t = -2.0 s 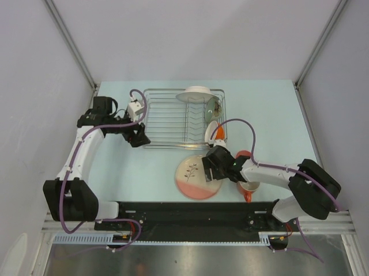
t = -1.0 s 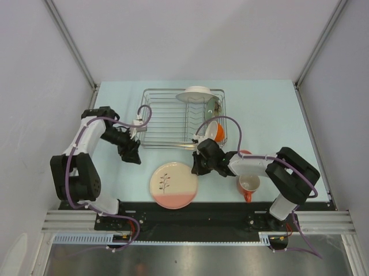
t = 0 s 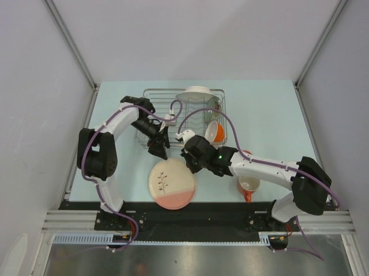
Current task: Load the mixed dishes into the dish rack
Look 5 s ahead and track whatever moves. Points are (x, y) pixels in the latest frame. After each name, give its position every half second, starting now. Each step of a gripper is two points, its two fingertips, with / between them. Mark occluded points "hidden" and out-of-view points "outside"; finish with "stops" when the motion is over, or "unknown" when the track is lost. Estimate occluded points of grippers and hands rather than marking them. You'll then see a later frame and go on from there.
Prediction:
cream and pink plate: (172, 183) (174, 175) (174, 168) (175, 166) (170, 134) (179, 114) (187, 113) (193, 116) (195, 118) stops
robot's left gripper: (170, 148)/(167, 158) (172, 150)/(169, 160) (175, 155)/(173, 160) (173, 158)/(173, 159) (167, 127)/(167, 129) (174, 106)/(175, 108) (190, 103)/(190, 105) (193, 109)/(193, 112) (195, 111)/(195, 113) (196, 113)/(196, 117) (197, 102)/(198, 122)
robot's right gripper: (188, 164)/(188, 164) (187, 157)/(187, 157) (183, 148)/(183, 148) (184, 147)/(185, 145) (198, 136)/(220, 125) (219, 142)/(242, 136) (234, 143)/(257, 142) (238, 143)/(259, 145) (237, 144)/(258, 146) (236, 144)/(258, 146) (239, 147)/(260, 150)

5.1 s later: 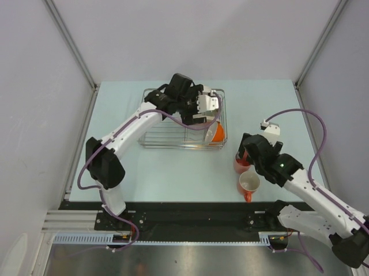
pink cup: (242, 162) (242, 162) (242, 161) (243, 151) (239, 118) (225, 110) (216, 106) (208, 100) (201, 98) (180, 110) (189, 122)
robot's left gripper: (195, 100)/(197, 120) (174, 72)/(184, 94) (146, 93)/(161, 105) (170, 84)/(183, 94) (188, 78)/(188, 81) (200, 96)/(198, 96) (208, 103)/(208, 106) (207, 101)/(208, 104) (197, 94)/(198, 98) (175, 110)/(180, 117) (184, 119)/(188, 128)
robot's right gripper: (243, 150)/(264, 155) (245, 156)/(263, 162) (251, 158)/(259, 162) (256, 156)/(257, 156) (243, 118)/(243, 118) (224, 109)/(224, 109) (216, 105)/(216, 106) (207, 99)/(207, 100) (220, 105)/(218, 110) (226, 100)/(230, 105) (211, 106)/(212, 106)

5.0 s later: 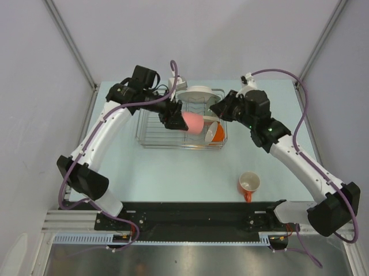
pink cup: (190, 122) (202, 124) (205, 126) (205, 126) (199, 117) (181, 103) (166, 103) (161, 110) (159, 113) (156, 116) (152, 121)
robot's left gripper: (184, 119)/(188, 128) (196, 120)/(199, 130) (199, 122)/(202, 132) (199, 121)/(203, 132) (195, 117)/(200, 127) (158, 86)/(169, 95) (158, 103)/(167, 112) (156, 107)/(164, 116) (155, 108)/(164, 119) (153, 105)/(164, 118) (154, 108)/(159, 114)
robot's right gripper: (211, 106)/(212, 107) (214, 109)/(214, 109) (212, 110)/(212, 110) (209, 112)/(209, 112) (209, 112)/(210, 112) (239, 115)/(245, 116) (245, 124)/(250, 126) (246, 126)/(251, 128) (246, 127)/(252, 129) stops

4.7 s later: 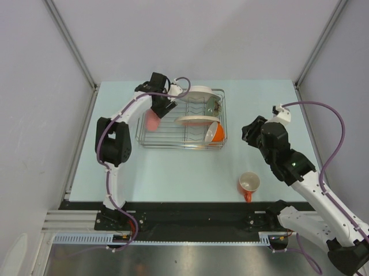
pink cup: (153, 120) (151, 122) (150, 125) (150, 128) (149, 130) (164, 132) (167, 134) (167, 135) (167, 135) (168, 133) (169, 133)
robot's left gripper: (154, 106)/(162, 115) (153, 109)/(158, 114) (149, 109)/(159, 120) (148, 115)/(158, 125) (147, 118)/(159, 130) (161, 116)/(162, 117) (155, 130)/(157, 132) (155, 119)/(163, 126) (167, 136)/(176, 144) (171, 129)/(182, 136) (171, 125)/(182, 132)
robot's right gripper: (244, 128)/(251, 130) (245, 128)/(252, 131) (248, 129)/(255, 132) (249, 130)/(256, 133) (251, 131)/(257, 134) (251, 131)/(258, 134) (250, 132)/(256, 135) (249, 134)/(257, 137) (250, 135)/(258, 139) stops

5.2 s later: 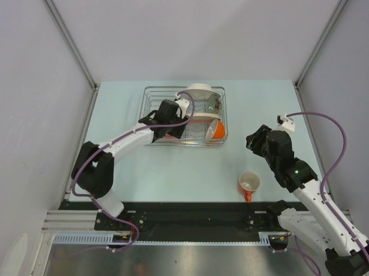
pink cup: (169, 133) (168, 134) (164, 133) (158, 131) (153, 128) (152, 127) (151, 127) (153, 127) (163, 127) (168, 130) (168, 130)
robot's left gripper: (171, 125)/(182, 131) (167, 126)/(178, 132) (161, 127)/(170, 133) (157, 126)/(163, 130) (156, 125)/(157, 125) (144, 120)/(145, 122) (136, 123)/(139, 125) (142, 122)/(144, 124) (145, 122)/(148, 124) (152, 125)/(156, 128) (143, 118)/(148, 121)

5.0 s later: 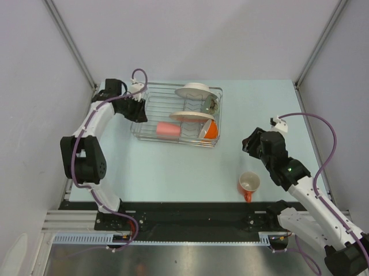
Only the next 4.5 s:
cream and pink plate: (192, 117) (192, 117) (192, 117) (193, 117) (195, 118) (198, 121) (214, 127) (225, 126) stops
pink cup: (168, 130) (168, 130) (169, 129) (170, 129) (169, 124) (169, 111) (176, 110) (179, 110) (183, 111) (194, 112)
wire dish rack: (178, 114) (178, 114) (179, 114) (179, 115) (180, 116) (183, 119) (199, 124) (210, 123) stops
white bowl: (196, 91) (196, 91) (196, 91) (196, 92) (196, 93) (201, 95) (216, 100) (227, 100) stops
green patterned cup: (210, 105) (210, 105) (210, 105) (211, 105) (212, 105) (215, 108) (231, 114) (241, 113) stops
orange bowl: (208, 130) (208, 130) (209, 130) (210, 130) (211, 131) (215, 134) (231, 141) (242, 140) stops
robot's left gripper: (143, 118)/(148, 121) (155, 131)/(159, 132) (164, 133)/(165, 134) (166, 135)/(166, 135) (163, 130)/(163, 130) (162, 118)/(162, 118) (172, 118)/(172, 118) (173, 118)/(173, 118) (174, 118)/(174, 118) (186, 119)/(186, 119)
robot's right gripper: (244, 141)/(252, 144) (241, 141)/(251, 144) (238, 139)/(248, 143) (228, 130)/(238, 133) (223, 131)/(229, 132) (228, 133)/(228, 133) (250, 149)/(250, 149) (254, 139)/(257, 141) (257, 123)/(274, 135) (222, 104)/(226, 114)

